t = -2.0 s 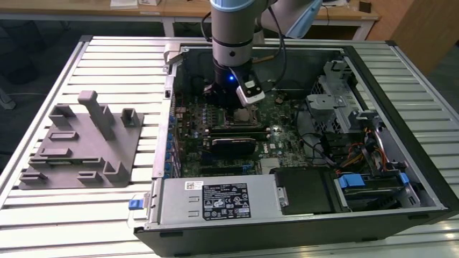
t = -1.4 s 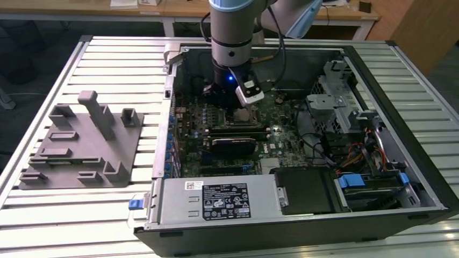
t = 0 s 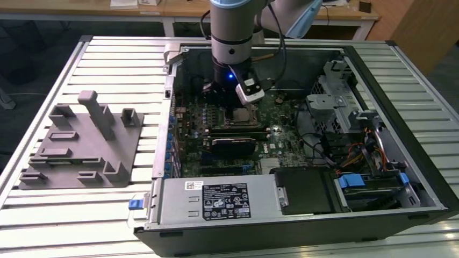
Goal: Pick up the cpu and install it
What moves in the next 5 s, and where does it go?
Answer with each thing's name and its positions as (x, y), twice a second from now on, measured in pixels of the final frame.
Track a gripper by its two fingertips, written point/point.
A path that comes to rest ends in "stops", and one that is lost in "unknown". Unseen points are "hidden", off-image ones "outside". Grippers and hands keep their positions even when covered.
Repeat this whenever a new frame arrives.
gripper: (229, 116)/(229, 116) (229, 115)/(229, 115) (230, 112)/(229, 112) (230, 109)/(230, 109) (230, 108)/(230, 108) (232, 108)/(232, 108) (237, 108)/(237, 108) (242, 108)/(242, 108) stops

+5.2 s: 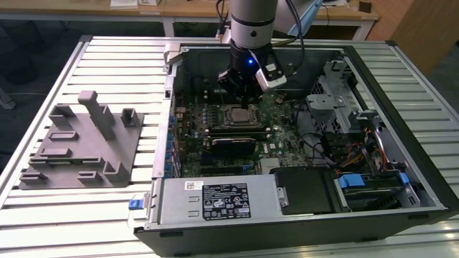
gripper: (244, 106)/(244, 106) (243, 106)/(243, 106) (241, 106)/(241, 106) (238, 106)/(238, 106) (234, 106)/(233, 106) (229, 106)/(228, 106) (224, 106)/(224, 106) (221, 105)/(221, 105) (220, 103)/(219, 103) (217, 100)/(217, 100) (214, 97)/(214, 97)

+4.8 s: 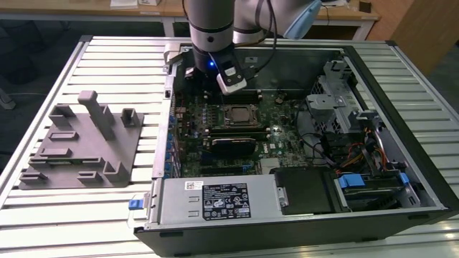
metal CPU socket lever: (220, 95) (220, 95) (220, 95) (221, 95) (224, 96) (228, 97) (232, 98) (235, 99) stops
gripper: (215, 99)/(215, 99) (214, 95)/(213, 95) (213, 93)/(213, 93) (213, 92)/(213, 92) (213, 90)/(213, 90) (214, 90)/(213, 90) (218, 90)/(218, 90) (227, 90)/(227, 90) (233, 90)/(232, 90) stops

